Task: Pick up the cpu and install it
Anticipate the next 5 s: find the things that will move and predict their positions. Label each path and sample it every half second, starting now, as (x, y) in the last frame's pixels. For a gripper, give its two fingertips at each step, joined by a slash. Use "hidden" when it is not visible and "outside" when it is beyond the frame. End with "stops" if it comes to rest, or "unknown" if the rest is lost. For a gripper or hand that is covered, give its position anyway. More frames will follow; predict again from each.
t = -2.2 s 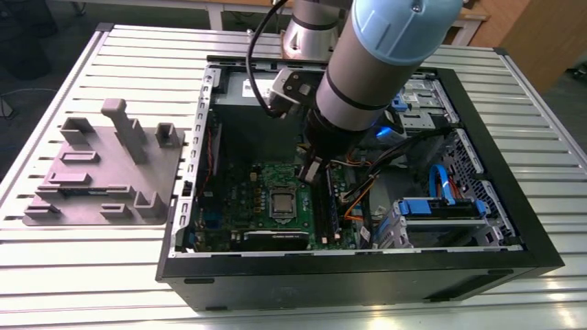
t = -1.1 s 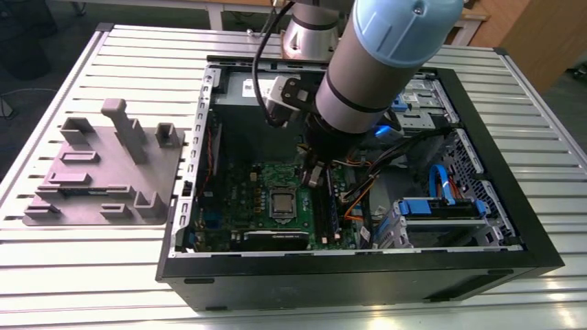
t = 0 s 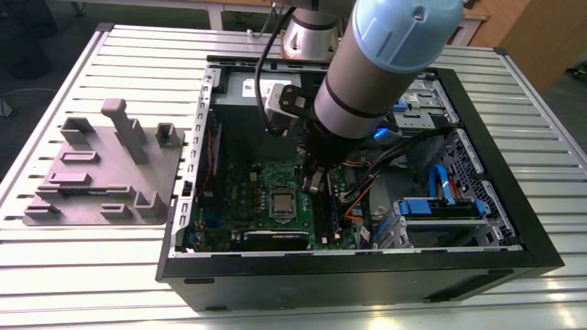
gripper: (307, 184)/(307, 184) (307, 186)/(307, 186) (307, 188)/(307, 188) (306, 190)/(306, 190) (306, 192)/(306, 192) (306, 195)/(306, 195) (306, 198)/(306, 198) (306, 202)/(306, 202) (306, 205)/(306, 205) stops

